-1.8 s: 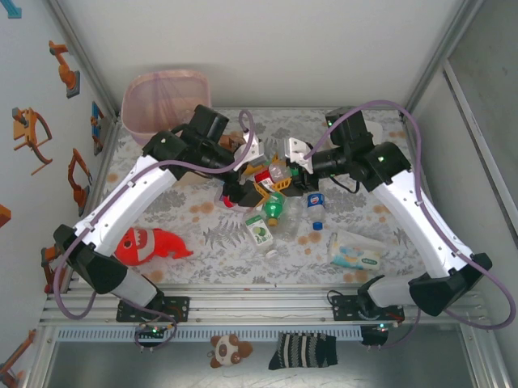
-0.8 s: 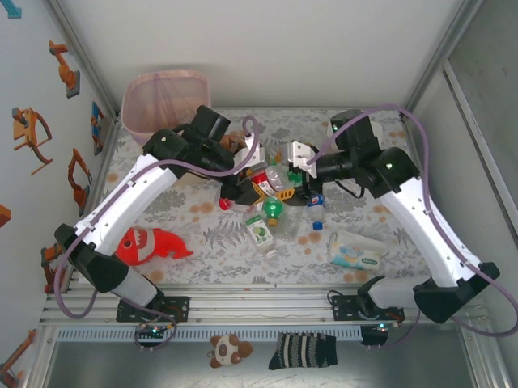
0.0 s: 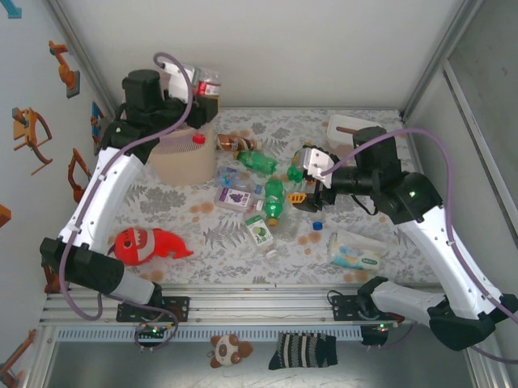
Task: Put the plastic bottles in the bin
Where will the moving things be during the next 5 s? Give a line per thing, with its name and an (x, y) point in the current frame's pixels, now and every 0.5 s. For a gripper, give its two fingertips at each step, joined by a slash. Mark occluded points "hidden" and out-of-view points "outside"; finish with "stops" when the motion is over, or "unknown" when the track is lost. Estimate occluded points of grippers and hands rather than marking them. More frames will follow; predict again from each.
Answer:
clear bottle with red label: (206, 101) (183, 70) (181, 88) hidden hidden (176, 122) stops
robot's left gripper: (205, 94)/(218, 101) (179, 64)/(193, 64) (179, 88)/(192, 86) (183, 125)/(197, 123) (179, 132)/(199, 130) (175, 125)/(199, 122) (169, 110)/(195, 107) (163, 106)/(190, 104) (167, 122)/(192, 120) (167, 133)/(191, 130) (166, 151)/(192, 145)
robot's right gripper: (288, 195)/(294, 164) (288, 195)/(295, 165) (290, 199)/(297, 169) (290, 196)/(298, 168) (289, 191)/(299, 165) (290, 168)/(309, 149) (297, 156)/(321, 146) (316, 153)/(338, 153) (309, 155)/(328, 159) (300, 145)/(316, 151) (293, 152)/(309, 158)

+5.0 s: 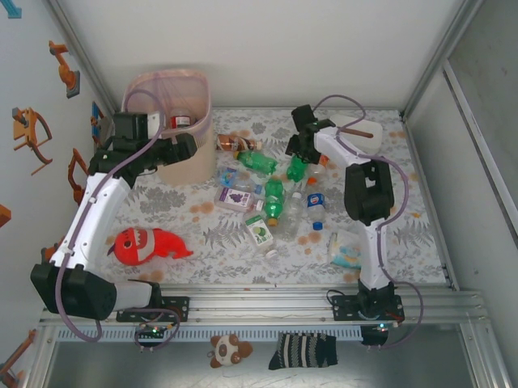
green bottle with yellow cap: (299, 163) (298, 162) (300, 152) (299, 123) (279, 117) (261, 134) (258, 138) (256, 142) (232, 127) (202, 106) (173, 86)
robot's left gripper: (166, 151)/(192, 145) (167, 152)/(193, 146) (176, 151)/(199, 147) (208, 136)/(222, 139) (241, 128)/(248, 146) (262, 137)/(261, 163) (269, 146)/(265, 167) (268, 149)/(264, 168) (265, 145)/(263, 164) (229, 106)/(241, 115) (176, 95)/(192, 97)
robot's right gripper: (293, 152)/(309, 158) (291, 158)/(306, 163) (293, 145)/(308, 150) (288, 120)/(303, 123) (268, 118)/(279, 111) (251, 140)/(256, 126) (245, 146)/(249, 131) (245, 148)/(250, 133) (262, 155)/(272, 130) (273, 155)/(286, 131) (273, 156)/(286, 133)

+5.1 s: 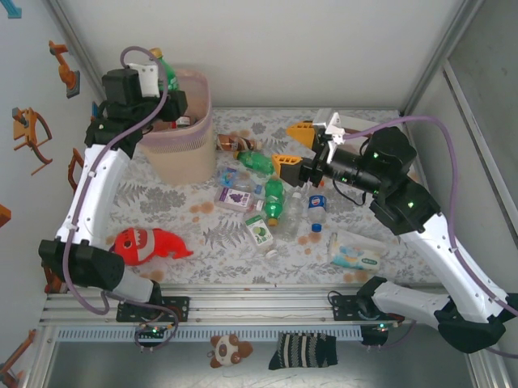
green bottle with yellow cap: (167, 82) (157, 94) (158, 110) (159, 118) hidden hidden hidden hidden (158, 132) stops
robot's left gripper: (166, 96)/(183, 97) (148, 103)/(165, 104) (146, 124)/(163, 126) (150, 132)/(169, 135) (147, 123)/(172, 126) (151, 118)/(173, 120) (161, 116)/(182, 117) (167, 124)/(186, 127) (174, 133)/(192, 136) (179, 134)/(198, 138) (178, 134)/(197, 138)
robot's right gripper: (273, 157)/(286, 133) (273, 158)/(286, 135) (271, 160)/(284, 137) (270, 160)/(283, 138) (270, 160)/(283, 138) (278, 150)/(296, 133) (295, 157)/(317, 152) (308, 177)/(329, 178) (317, 194)/(333, 197) (314, 197)/(329, 200) (313, 198)/(329, 201)

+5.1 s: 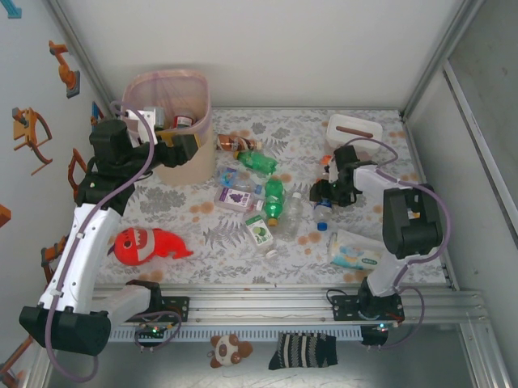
Pepsi bottle with blue cap: (322, 205) (325, 200) (320, 177) (306, 160) (293, 158) (283, 162) (277, 163) (271, 165) (253, 150) (226, 122) (208, 115)
robot's left gripper: (178, 134)/(197, 138) (180, 134)/(199, 139) (196, 126)/(210, 136) (238, 134)/(245, 154) (271, 147)/(270, 176) (284, 162)/(279, 187) (284, 168)/(280, 188) (280, 172)/(277, 189) (263, 152)/(265, 168) (211, 111)/(223, 119) (176, 91)/(187, 92)
robot's right gripper: (313, 199)/(329, 202) (316, 193)/(330, 196) (312, 168)/(324, 169) (297, 150)/(306, 144) (278, 166)/(283, 152) (276, 167)/(280, 150) (269, 170)/(273, 152) (269, 175)/(276, 149) (284, 176)/(296, 149) (285, 174)/(298, 148) (287, 176)/(300, 150)

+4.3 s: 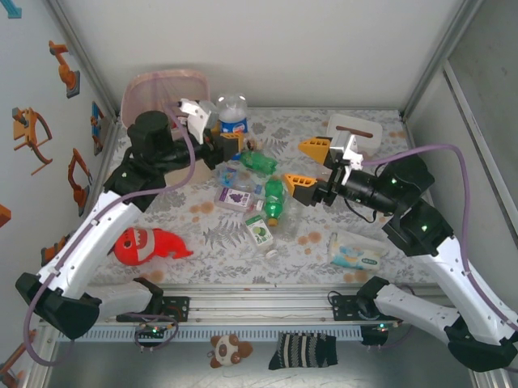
Pepsi bottle with blue cap: (233, 125) (215, 118) (197, 111) (183, 105) hidden hidden hidden hidden hidden hidden hidden
robot's left gripper: (234, 126)/(243, 137) (184, 96)/(197, 100) (174, 91)/(185, 91) (186, 119)/(196, 118) (182, 125)/(196, 125) (185, 118)/(200, 120) (190, 115)/(202, 117) (178, 108)/(192, 111) (180, 118)/(193, 121) (187, 123)/(200, 127) (189, 125)/(202, 128)
robot's right gripper: (286, 175)/(299, 148) (286, 176)/(300, 150) (287, 176)/(300, 151) (289, 177)/(302, 152) (289, 177)/(302, 152) (289, 177)/(302, 152) (289, 160)/(309, 143) (299, 152)/(320, 148) (317, 153)/(338, 157) (318, 156)/(338, 163) (316, 161)/(333, 169)

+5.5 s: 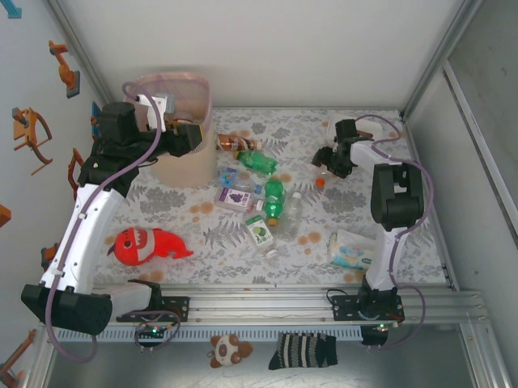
clear bottle with orange cap: (325, 167) (325, 160) (325, 152) (312, 153) (297, 161) (290, 166) (286, 168) (284, 168) (260, 152) (221, 125) (183, 98)
robot's left gripper: (190, 126)/(203, 129) (191, 125)/(203, 129) (196, 121)/(207, 126) (220, 122)/(230, 132) (248, 132)/(255, 151) (271, 145)/(275, 168) (280, 153)/(283, 174) (280, 156)/(282, 174) (269, 148)/(274, 167) (211, 112)/(227, 125) (165, 86)/(184, 92)
robot's right gripper: (316, 164)/(332, 172) (318, 167)/(332, 174) (321, 153)/(334, 158) (300, 154)/(311, 148) (289, 171)/(296, 157) (283, 181)/(288, 166) (279, 185)/(284, 168) (280, 185)/(284, 169) (281, 188)/(290, 161) (289, 188)/(301, 160) (289, 188)/(301, 161)

